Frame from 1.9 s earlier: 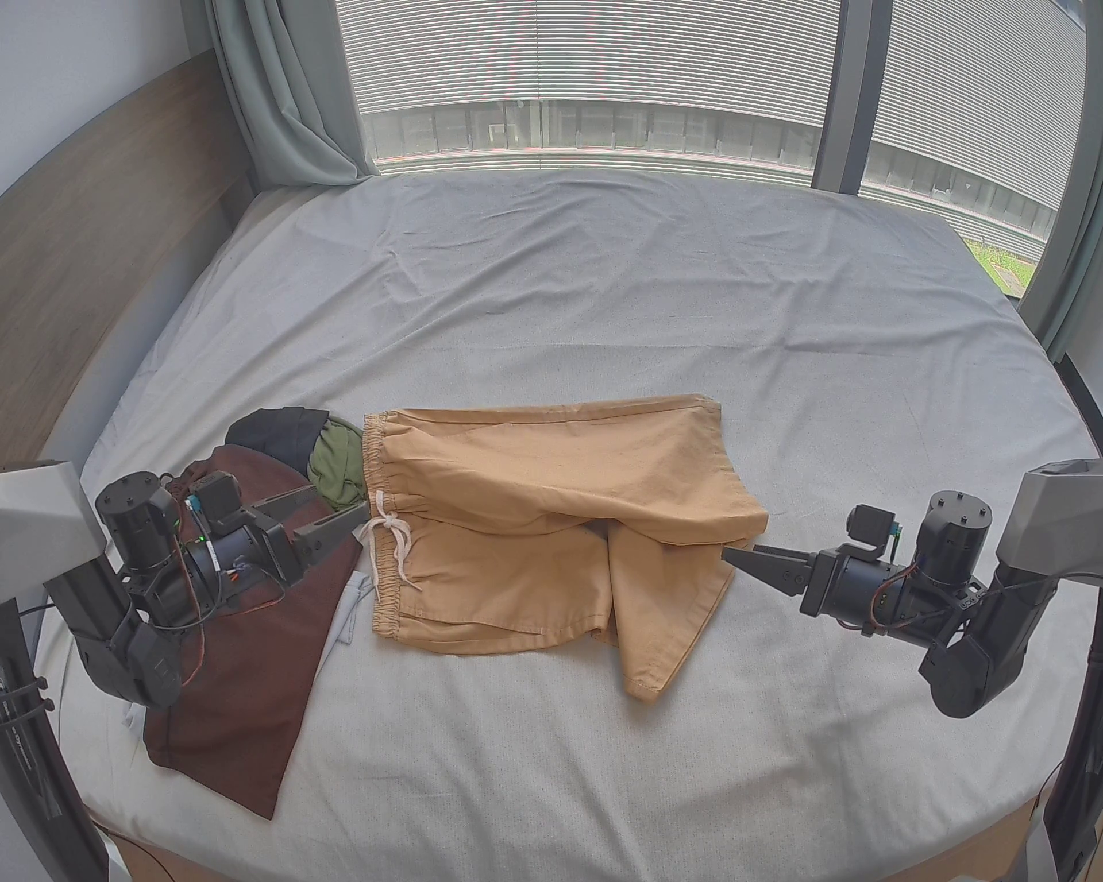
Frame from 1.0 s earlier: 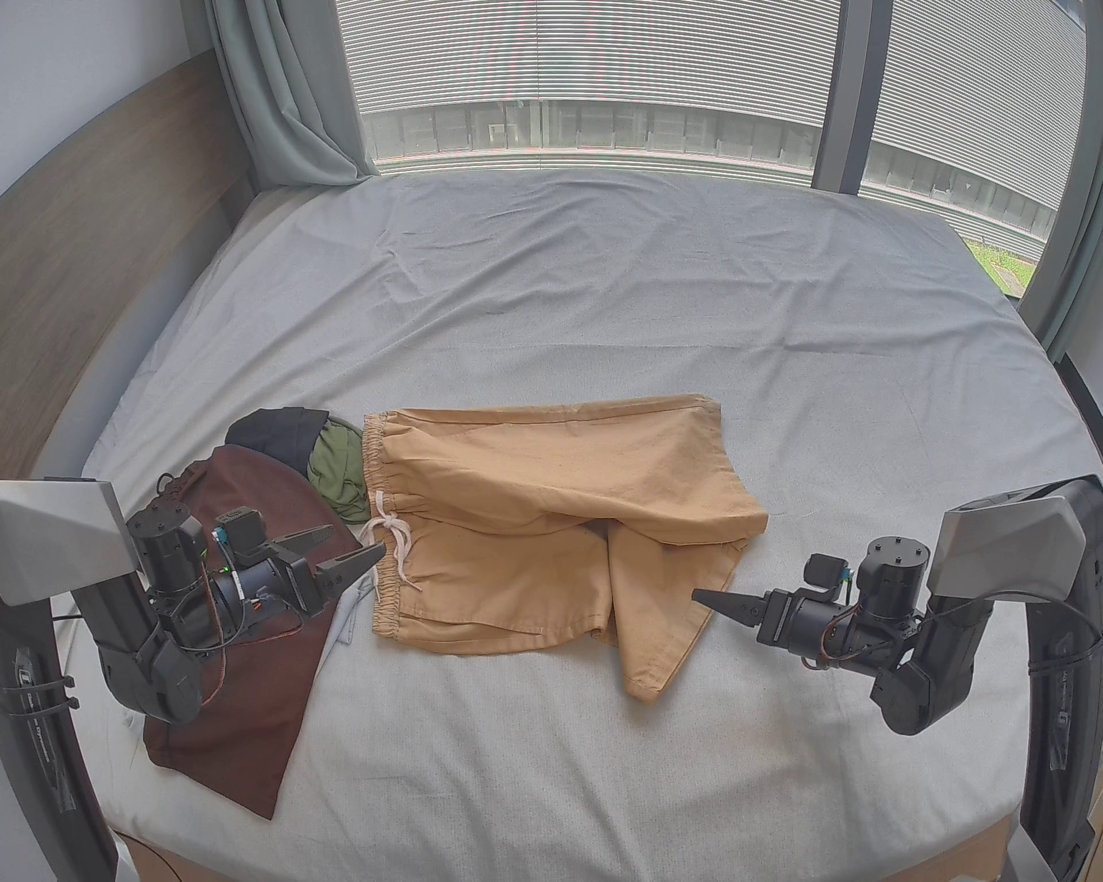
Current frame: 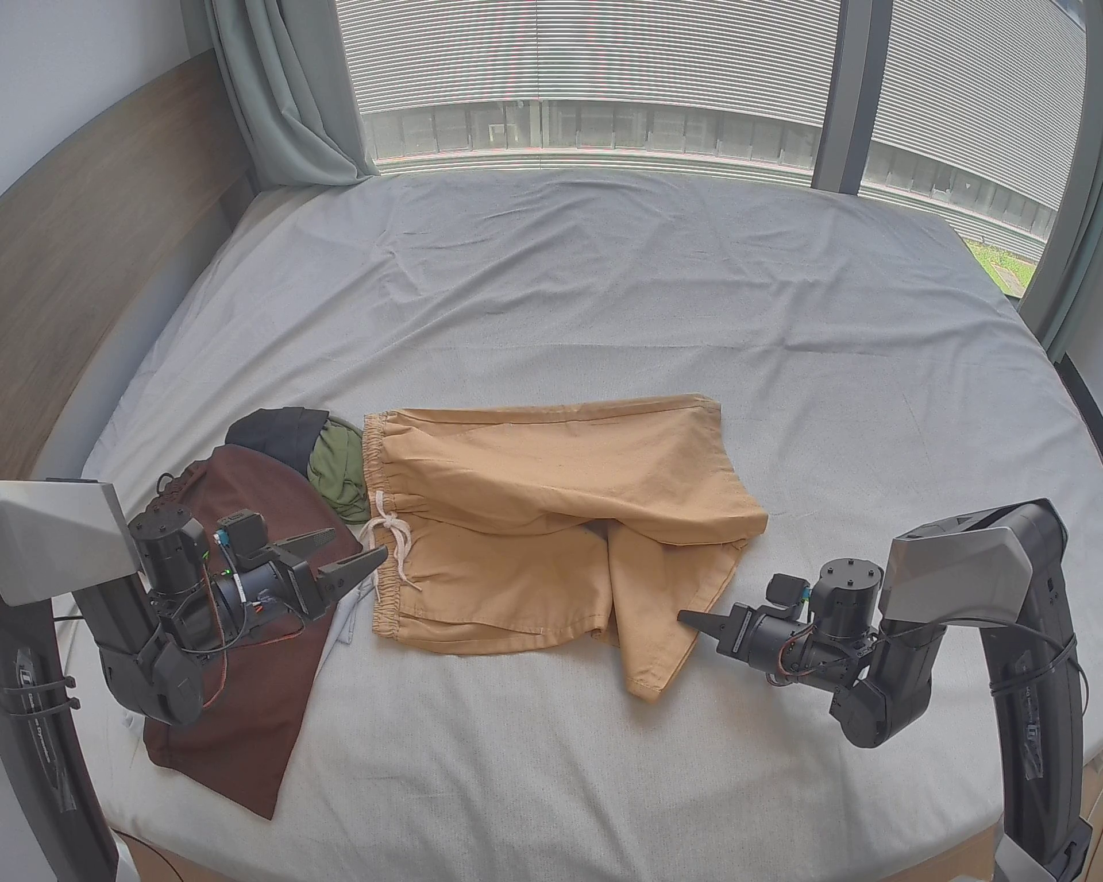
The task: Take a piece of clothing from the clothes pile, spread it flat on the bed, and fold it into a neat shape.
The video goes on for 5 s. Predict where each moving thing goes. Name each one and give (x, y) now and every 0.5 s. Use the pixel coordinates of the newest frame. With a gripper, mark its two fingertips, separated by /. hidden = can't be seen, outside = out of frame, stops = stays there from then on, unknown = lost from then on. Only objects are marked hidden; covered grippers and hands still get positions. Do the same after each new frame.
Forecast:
robot's left gripper: (335, 535)/(385, 553) (336, 537)/(385, 555) (337, 536)/(386, 554) (338, 538)/(387, 556) (338, 539)/(387, 557) (338, 538)/(387, 556) (342, 546)/(390, 564) (355, 581)/(402, 597) (371, 616)/(416, 629) (385, 622)/(429, 630) (404, 630)/(406, 630)
robot's right gripper: (681, 611)/(683, 611) (719, 601)/(720, 602) (718, 575)/(733, 583) (709, 612)/(744, 629) (681, 651)/(714, 680) (678, 632)/(707, 668) (695, 646)/(697, 648) (696, 644)/(698, 646) (696, 643)/(698, 644) (697, 643)/(698, 645) (710, 659)/(711, 660)

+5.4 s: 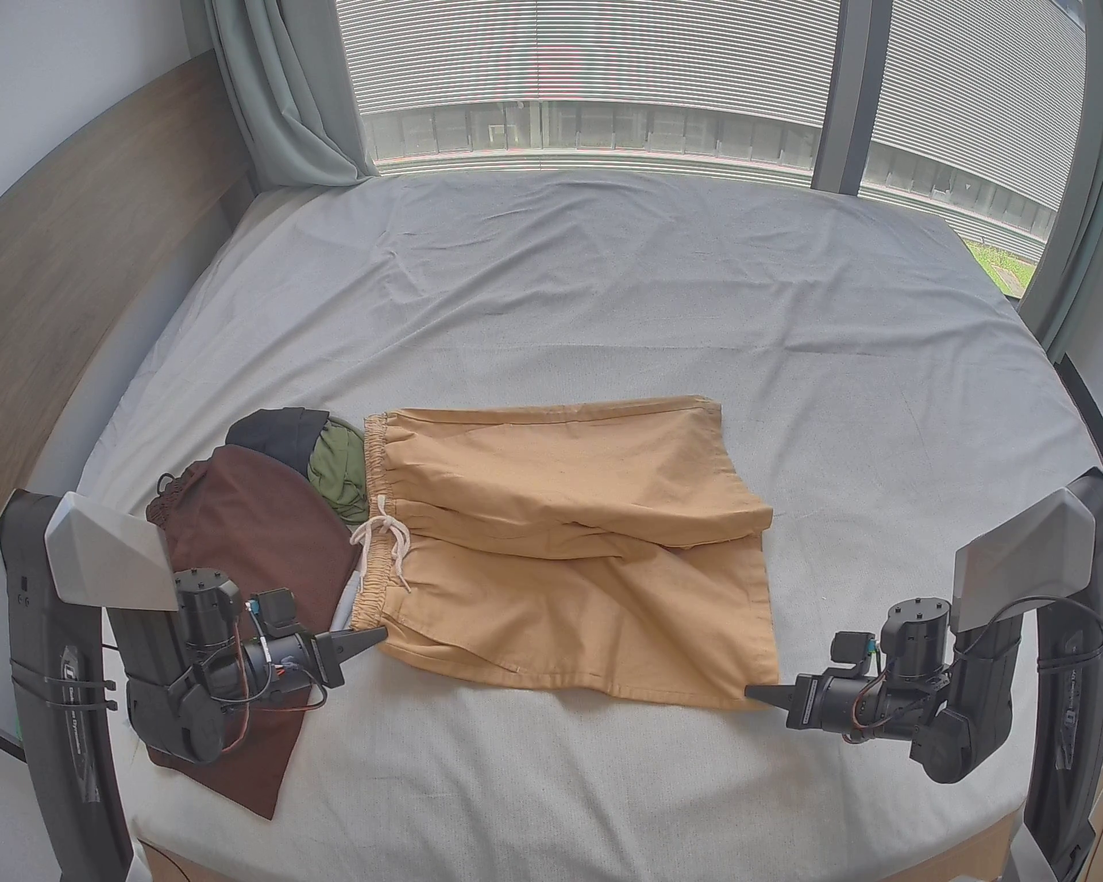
tan drawstring shorts: (567, 548) (567, 570) (569, 581) (568, 584) (567, 589) (567, 589) (567, 589) (567, 589) (567, 591) (566, 600) (564, 606)
robot's left gripper: (383, 633)/(386, 633) (363, 667)/(366, 668) (361, 695)/(364, 697) (359, 712)/(362, 714) (351, 698)/(374, 714) (345, 689)/(380, 714) (362, 708)/(366, 711) (364, 710)/(367, 712) (365, 710)/(367, 712) (359, 739)/(361, 740) (357, 743)/(359, 745)
robot's right gripper: (747, 687)/(750, 687) (770, 711)/(773, 710) (779, 732)/(781, 731) (780, 739)/(783, 738) (766, 738)/(792, 730) (758, 736)/(802, 723) (757, 734)/(801, 721) (752, 743)/(794, 728) (773, 742)/(775, 741) (778, 758)/(780, 757) (781, 757)/(783, 756)

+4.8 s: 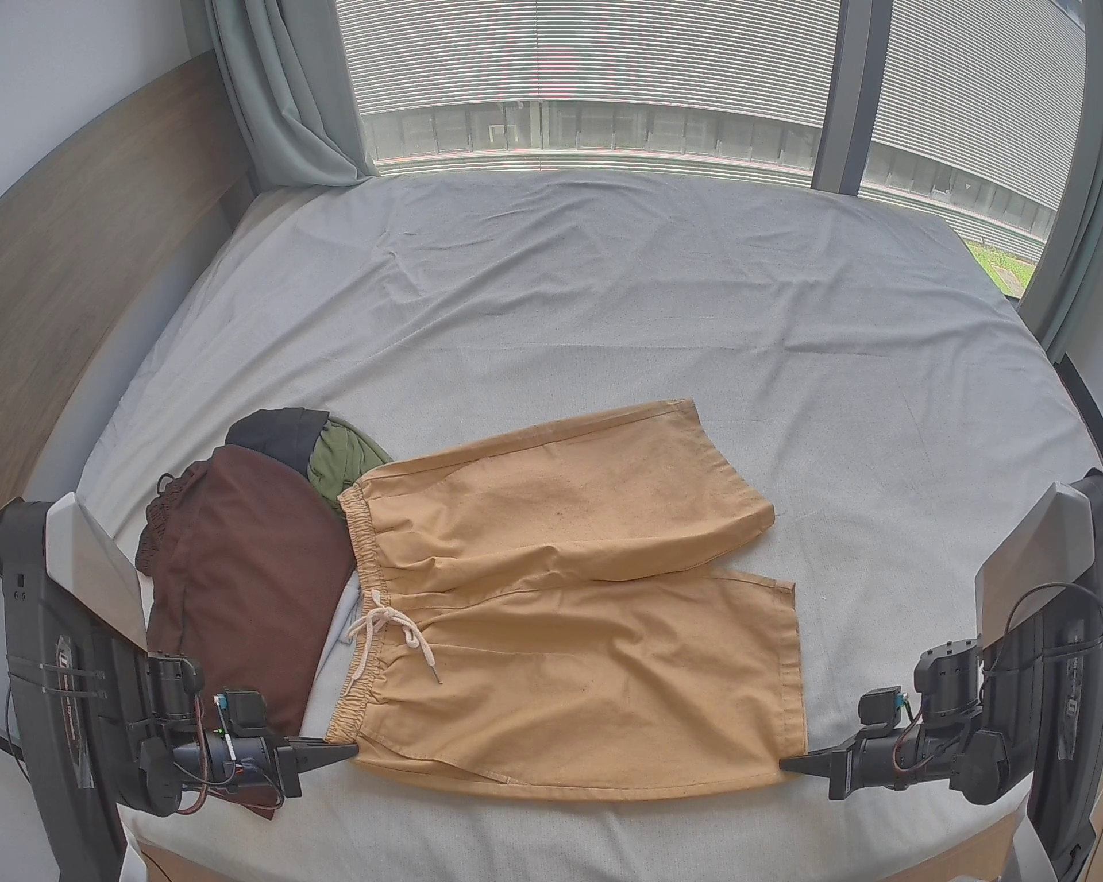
tan drawstring shorts: (564, 608) (565, 603) (567, 589) (568, 574) (570, 560) (569, 546) (569, 536) (570, 527) (572, 519) (573, 512) (569, 508)
robot's left gripper: (352, 749)/(355, 751) (362, 706)/(365, 708) (376, 663)/(378, 666) (380, 619)/(382, 621) (372, 589)/(374, 591) (363, 577)/(365, 579) (348, 559)/(350, 561) (342, 551)/(344, 553) (335, 545)/(337, 547) (327, 530)/(329, 531) (321, 515)/(323, 515)
robot's right gripper: (781, 761)/(784, 760) (783, 721)/(785, 720) (786, 659)/(788, 659) (793, 636)/(794, 635) (807, 612)/(808, 611) (822, 588)/(823, 587) (827, 572)/(828, 571) (826, 543)/(827, 542) (806, 480)/(807, 479) (787, 403)/(788, 403) (764, 395)/(765, 395)

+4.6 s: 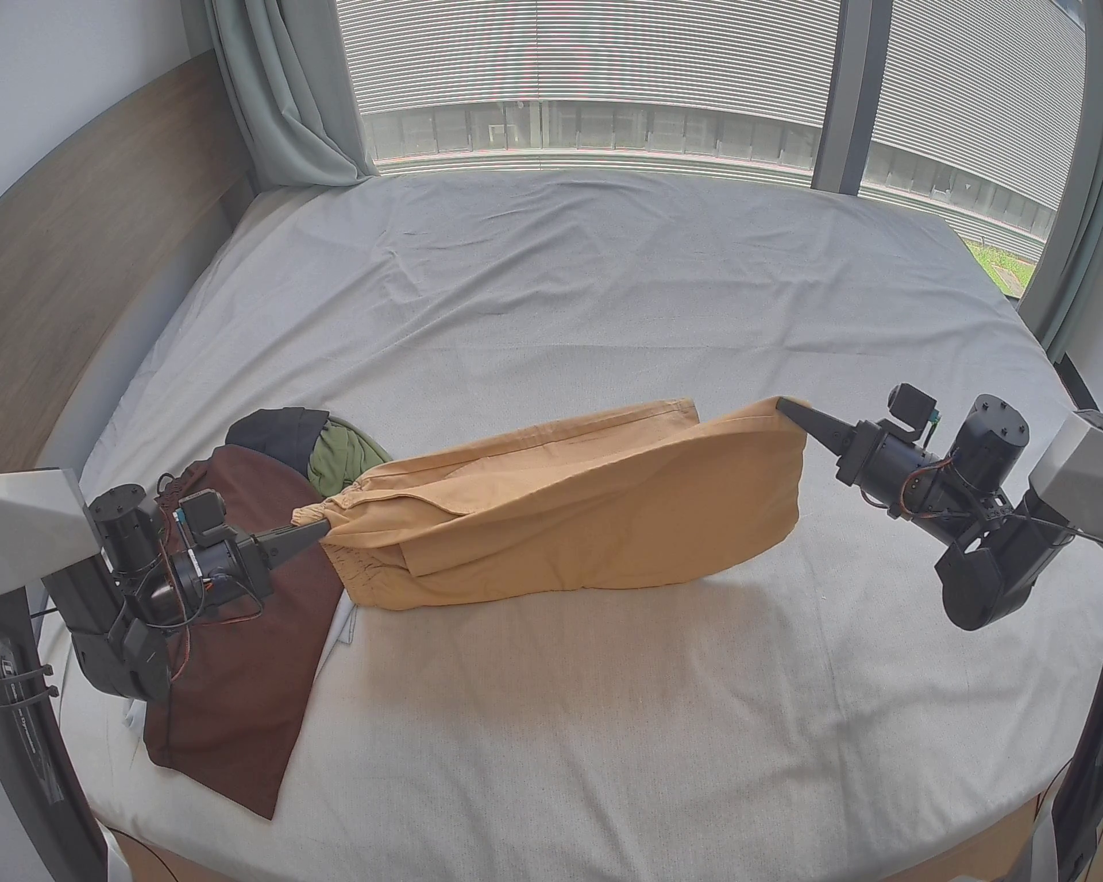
robot's left gripper: (324, 525)/(326, 526) (321, 510)/(323, 511) (334, 499)/(337, 498) (346, 503)/(348, 502) (331, 501)/(360, 489) (324, 493)/(354, 479) (320, 482)/(348, 465) (324, 485)/(357, 480) stops
robot's right gripper: (782, 400)/(783, 400) (759, 393)/(760, 393) (744, 386)/(745, 386) (734, 389)/(735, 389) (716, 390)/(737, 400) (709, 417)/(736, 431) (716, 480)/(744, 494) (698, 521)/(728, 535) (684, 546)/(719, 562) (673, 565)/(709, 581) (664, 557)/(701, 576)

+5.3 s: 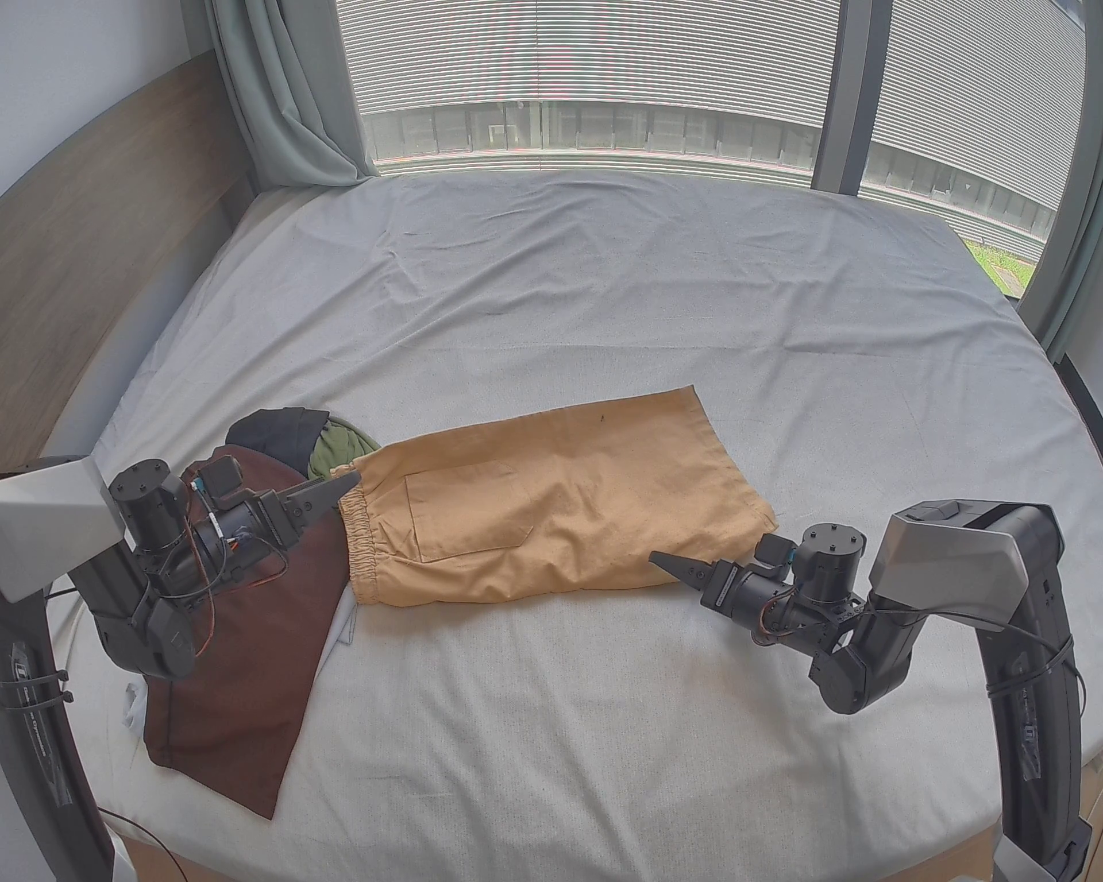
tan drawstring shorts: (558, 503) (558, 503) (558, 503) (561, 507) (571, 524) (586, 556) (603, 593) (616, 620) stops
robot's left gripper: (323, 483)/(356, 478) (322, 482)/(355, 476) (324, 482)/(357, 477) (327, 486)/(358, 482) (326, 488)/(357, 485) (335, 499)/(363, 502) (340, 504)/(368, 510) (353, 515)/(381, 522) (355, 522)/(386, 539) stops
robot's right gripper: (654, 554)/(692, 574) (639, 534)/(673, 561) (649, 540)/(664, 552) (658, 551)/(661, 553) (668, 577)/(670, 578) (683, 620)/(686, 621) (708, 673)/(711, 674) (720, 700)/(723, 701) (697, 704)/(744, 708) (687, 753)/(741, 747) (711, 688)/(759, 686)

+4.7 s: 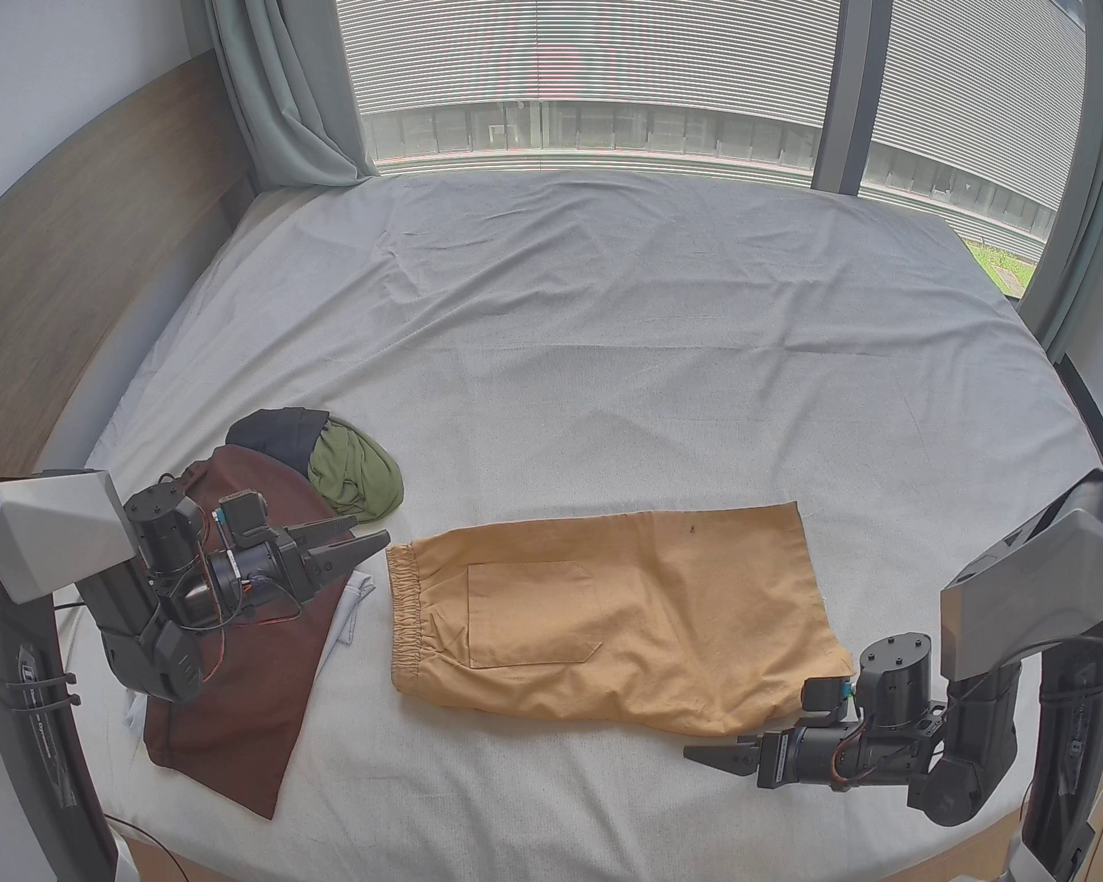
robot's left gripper: (355, 521)/(386, 539) (358, 522)/(388, 540) (357, 521)/(388, 539) (357, 521)/(387, 539) (353, 512)/(384, 531) (350, 502)/(380, 522) (359, 533)/(389, 552) (360, 556)/(389, 570) (369, 588)/(396, 590) (376, 617)/(406, 616) (398, 651)/(432, 648)
robot's right gripper: (686, 749)/(739, 739) (725, 669)/(772, 672) (731, 677)/(778, 684) (731, 654)/(777, 657) (725, 609)/(769, 606) (741, 581)/(783, 579) (743, 572)/(784, 569) (743, 573)/(784, 570) (742, 575)/(783, 573) (741, 578)/(782, 576) (737, 585)/(780, 582)

